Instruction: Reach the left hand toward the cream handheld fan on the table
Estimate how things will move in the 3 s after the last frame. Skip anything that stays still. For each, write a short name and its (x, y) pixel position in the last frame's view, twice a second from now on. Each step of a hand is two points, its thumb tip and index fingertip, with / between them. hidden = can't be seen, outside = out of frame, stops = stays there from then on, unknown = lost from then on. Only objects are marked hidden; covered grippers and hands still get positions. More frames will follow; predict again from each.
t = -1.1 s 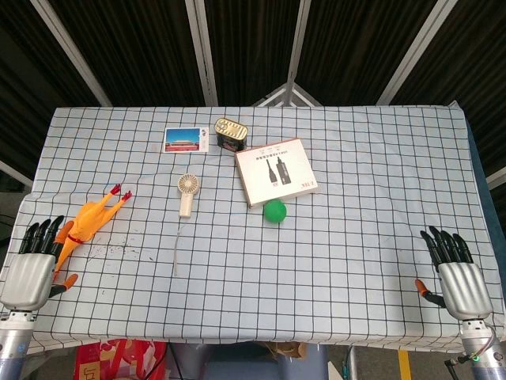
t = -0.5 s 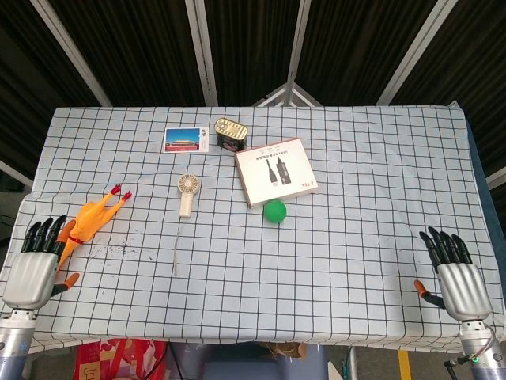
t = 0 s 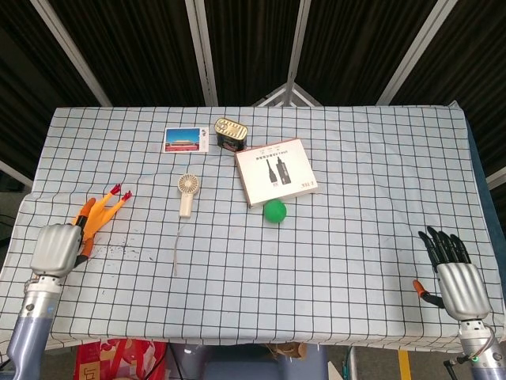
left robot hand: (90, 239)/(93, 199) (142, 222)/(149, 191) (165, 224)/(174, 194) (175, 225)/(184, 195) stops

